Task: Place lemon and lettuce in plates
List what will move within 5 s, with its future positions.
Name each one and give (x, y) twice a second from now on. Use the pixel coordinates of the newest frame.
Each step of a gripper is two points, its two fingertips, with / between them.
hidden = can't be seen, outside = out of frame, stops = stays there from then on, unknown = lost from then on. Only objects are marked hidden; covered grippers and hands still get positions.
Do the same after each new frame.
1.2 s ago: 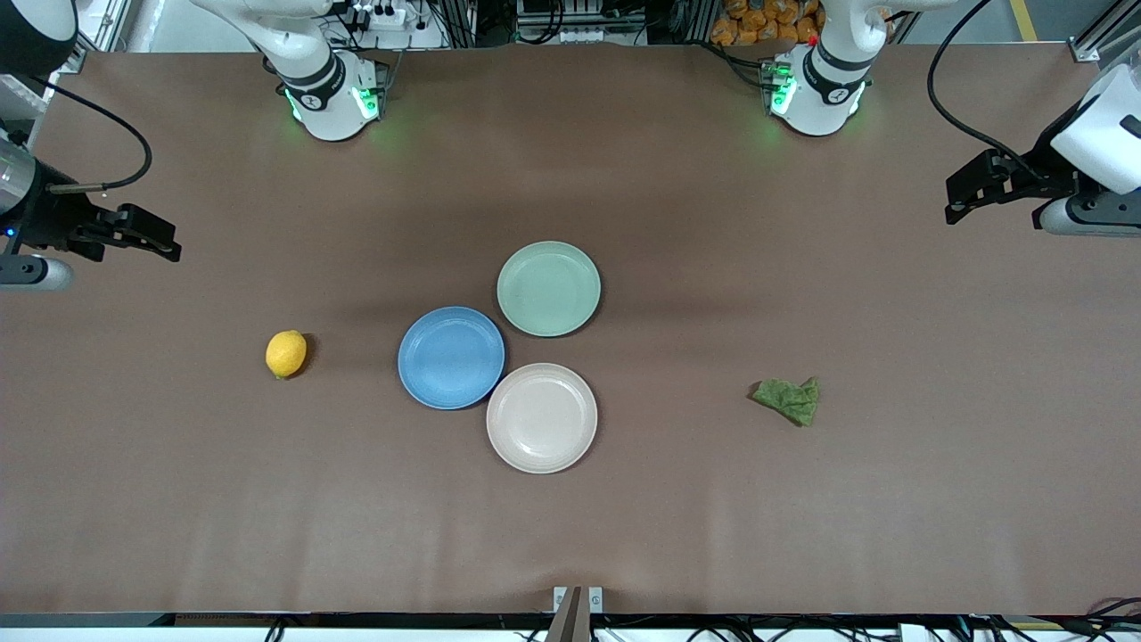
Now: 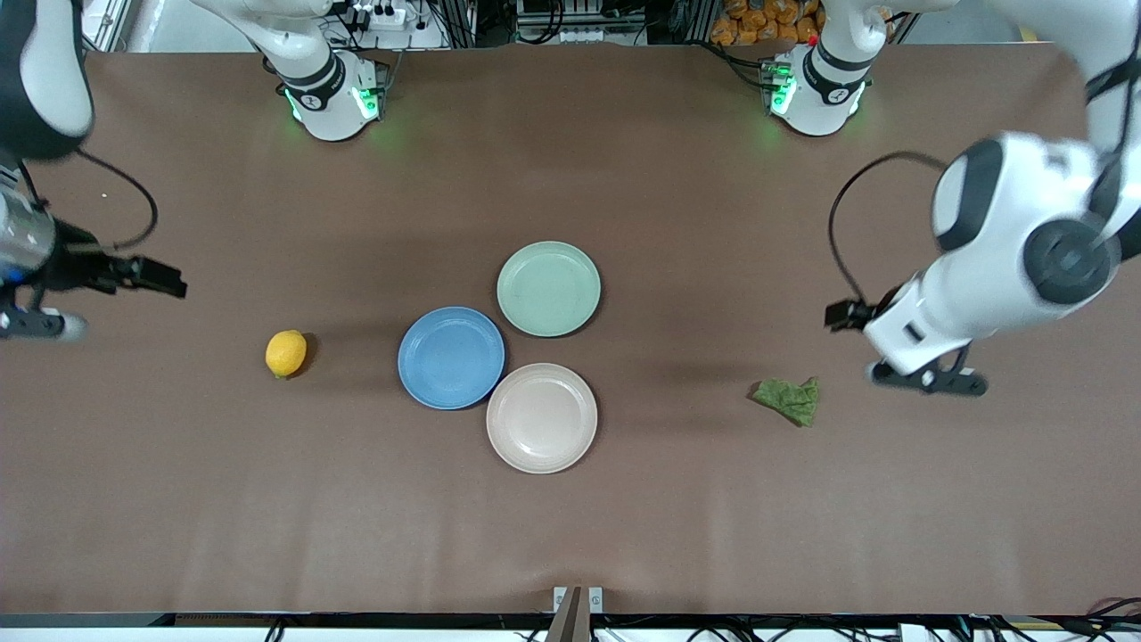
yellow lemon: (285, 353) (285, 353) (285, 353) (286, 353) (294, 353) (375, 357) (425, 361) (448, 365) stops
green lettuce leaf: (788, 399) (788, 399) (788, 399) (791, 400) (786, 400) (685, 380) (614, 377) (571, 388) (536, 399) stops
robot's left gripper: (833, 330)/(894, 338) (789, 387)/(841, 394) (772, 401)/(819, 407) (772, 394)/(805, 397) (781, 398)/(783, 398) (692, 386)/(694, 386) (578, 366)/(580, 367) (562, 384)/(564, 384) (536, 385)/(555, 386) (548, 384)/(600, 385) (721, 311)/(786, 312)
robot's right gripper: (122, 291)/(184, 294) (194, 357)/(243, 363) (250, 362)/(294, 365) (260, 359)/(302, 362) (275, 359)/(303, 361) (347, 362)/(375, 371) (427, 366)/(454, 377) (422, 368)/(461, 386) (332, 365)/(377, 379) (121, 342)/(180, 335) (57, 278)/(126, 270)

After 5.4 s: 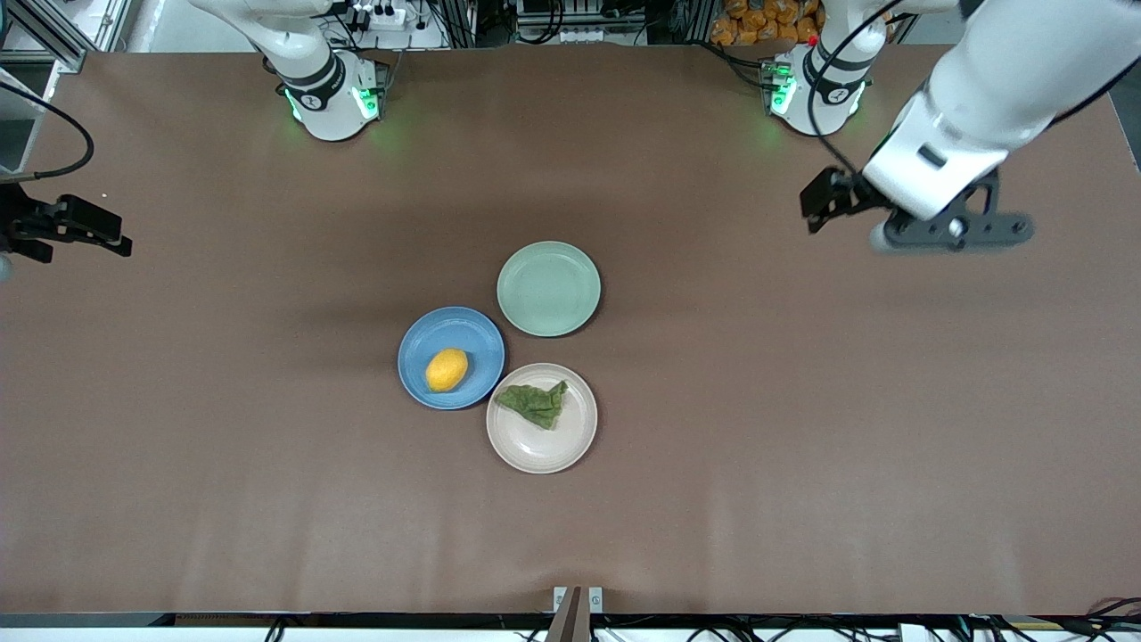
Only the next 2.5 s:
robot's left gripper: (810, 231)/(885, 230) (872, 192)/(948, 185) (898, 202)/(973, 194) (933, 215)/(1009, 205) (950, 217)/(1025, 207) (952, 215)/(1029, 209)

